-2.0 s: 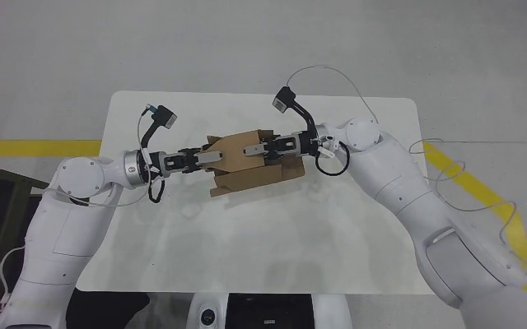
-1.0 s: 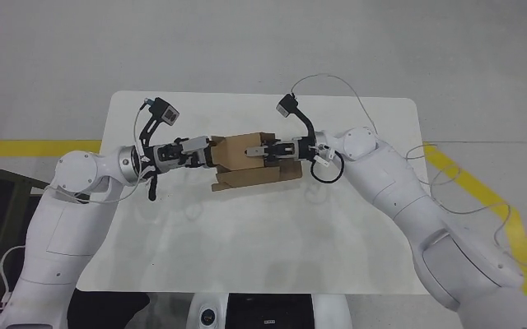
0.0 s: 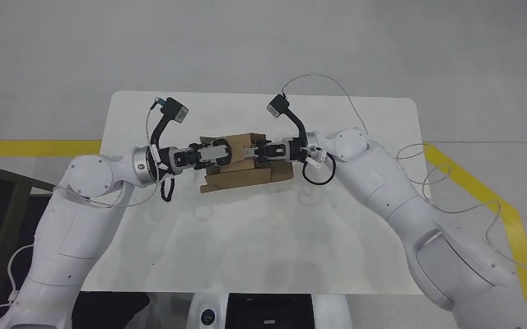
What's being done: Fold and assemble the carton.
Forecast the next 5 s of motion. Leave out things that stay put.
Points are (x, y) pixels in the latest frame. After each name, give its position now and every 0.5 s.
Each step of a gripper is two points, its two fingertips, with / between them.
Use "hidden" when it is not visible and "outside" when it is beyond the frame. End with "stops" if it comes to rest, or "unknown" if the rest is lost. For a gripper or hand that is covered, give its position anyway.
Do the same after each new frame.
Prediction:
brown cardboard carton: (240, 163) (249, 160) (246, 166) (240, 174) (247, 162) (253, 150) (252, 139) (250, 133) (248, 126) (247, 124) (243, 123)
robot's left gripper: (230, 151)/(226, 150) (216, 136)/(208, 136) (213, 139)/(212, 136) (217, 141)/(212, 138) (214, 138)/(208, 135) (215, 140)/(212, 138) (223, 146)/(220, 145) (230, 151)/(227, 151) (232, 150)/(229, 151) (231, 151)/(227, 152) (232, 153)/(227, 155)
robot's right gripper: (235, 154)/(235, 154) (246, 148)/(246, 148) (240, 159)/(240, 159) (230, 170)/(230, 170) (237, 159)/(237, 159) (249, 142)/(249, 142) (252, 128)/(252, 128) (251, 119)/(251, 119) (246, 118)/(246, 118) stops

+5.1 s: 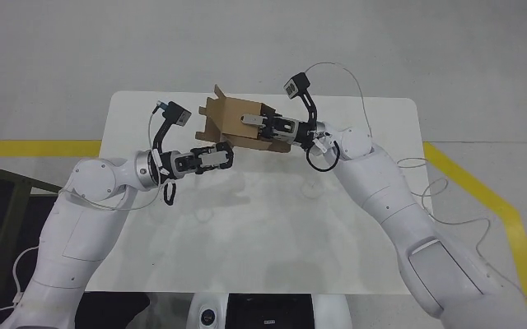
brown cardboard carton: (242, 123) (240, 123) (251, 130) (262, 138) (262, 145) (254, 148) (250, 149) (249, 151) (246, 151) (255, 140) (260, 134)
robot's left gripper: (233, 154)/(227, 156) (232, 152)/(225, 156) (232, 154)/(225, 159) (216, 147)/(208, 157) (207, 145)/(208, 148) (216, 142)/(211, 135) (221, 144)/(209, 131) (222, 142)/(209, 127) (223, 140)/(209, 125) (219, 135)/(204, 120) (219, 141)/(207, 132)
robot's right gripper: (241, 118)/(241, 118) (238, 125)/(238, 125) (240, 128)/(240, 128) (260, 130)/(260, 130) (262, 139)/(262, 139) (253, 142)/(253, 142) (249, 143)/(249, 143) (244, 147)/(244, 148) (243, 150)/(243, 150) (248, 146)/(247, 146) (264, 120)/(264, 120)

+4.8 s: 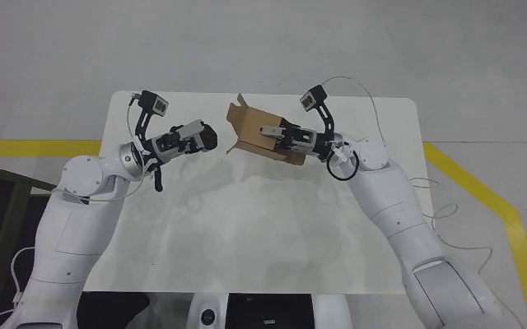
brown cardboard carton: (260, 133) (259, 136) (258, 138) (255, 144) (251, 152) (249, 151) (247, 149) (247, 152) (252, 169) (247, 181) (248, 165)
robot's left gripper: (216, 135)/(201, 123) (226, 146)/(213, 138) (221, 137)/(209, 126) (217, 133)/(203, 122) (220, 137)/(205, 128) (225, 146)/(206, 140) (228, 152)/(210, 147) (226, 149)/(209, 144) (205, 130)/(190, 123) (214, 134)/(201, 126) (217, 140)/(200, 132)
robot's right gripper: (260, 130)/(260, 130) (261, 117)/(261, 117) (250, 128)/(250, 128) (246, 141)/(246, 142) (242, 152)/(242, 153) (244, 152)/(244, 152) (244, 148)/(244, 148) (245, 147)/(245, 147) (251, 165)/(251, 165) (243, 185)/(243, 185) (246, 163)/(246, 163)

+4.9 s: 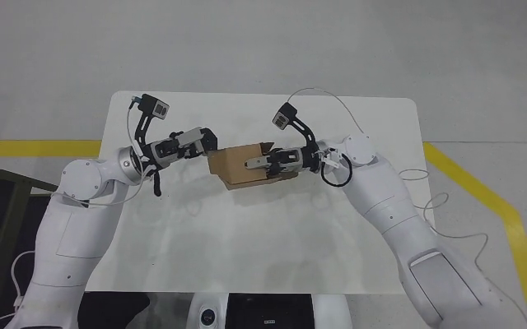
brown cardboard carton: (248, 166) (247, 161) (246, 161) (249, 159) (260, 151) (256, 153) (257, 153) (253, 153) (250, 152) stops
robot's left gripper: (216, 139)/(201, 132) (221, 146)/(204, 139) (224, 147)/(207, 140) (224, 147)/(207, 141) (207, 135)/(204, 138) (210, 139)/(223, 149) (205, 136)/(218, 139) (200, 138)/(216, 145) (199, 134)/(215, 145) (196, 131)/(209, 140) (203, 139)/(216, 147)
robot's right gripper: (245, 165)/(245, 165) (244, 158)/(244, 158) (241, 162)/(241, 162) (242, 160)/(242, 161) (255, 148)/(255, 148) (249, 152)/(249, 152) (250, 154)/(250, 154) (250, 151)/(250, 151) (244, 153)/(244, 153) stops

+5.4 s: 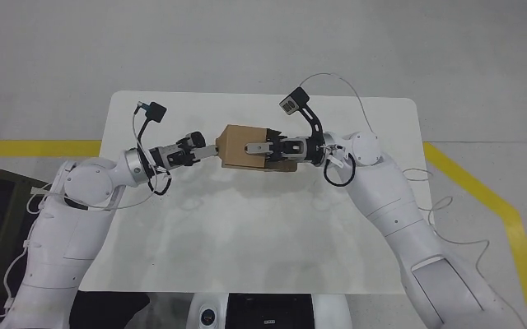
brown cardboard carton: (250, 149) (248, 151) (246, 153) (246, 153) (245, 157) (243, 158) (256, 163) (268, 176) (266, 179) (268, 181) (271, 183)
robot's left gripper: (204, 141)/(217, 150) (211, 146)/(220, 153) (213, 145)/(220, 152) (214, 144)/(221, 152) (217, 145)/(224, 152) (218, 144)/(223, 153) (201, 128)/(207, 141) (194, 122)/(205, 153) (197, 121)/(214, 172) (207, 134)/(222, 194) (215, 154)/(222, 211)
robot's right gripper: (245, 149)/(245, 149) (241, 151)/(241, 151) (238, 153)/(237, 153) (240, 152)/(240, 153) (237, 157)/(237, 157) (236, 158)/(236, 158) (245, 160)/(245, 160) (254, 173)/(254, 173) (257, 169)/(261, 177) (276, 164)/(280, 174) (276, 168)/(279, 181)

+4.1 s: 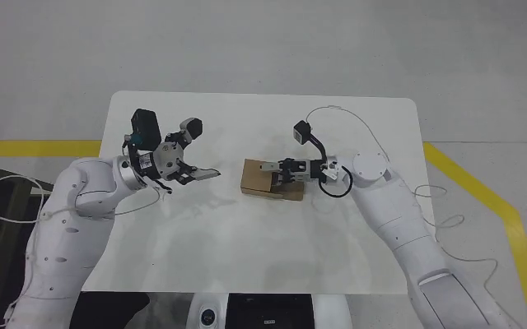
brown cardboard carton: (266, 179) (269, 181) (272, 184) (275, 186) (275, 186) (277, 185) (278, 184) (279, 184) (275, 183) (270, 182) (264, 180)
robot's left gripper: (201, 121)/(219, 175) (207, 138)/(221, 198) (216, 153)/(222, 211) (235, 161)/(237, 215) (245, 159)/(250, 212) (250, 152)/(259, 202) (252, 154)/(259, 205) (253, 154)/(259, 205) (264, 157)/(268, 207) (258, 151)/(263, 200) (253, 151)/(256, 200)
robot's right gripper: (261, 167)/(265, 175) (278, 167)/(282, 177) (274, 166)/(277, 179) (283, 172)/(286, 181) (288, 183)/(291, 189) (286, 194)/(290, 203) (288, 198)/(293, 205) (294, 189)/(296, 200) (292, 184)/(291, 196) (285, 177)/(283, 189) (280, 168)/(275, 181)

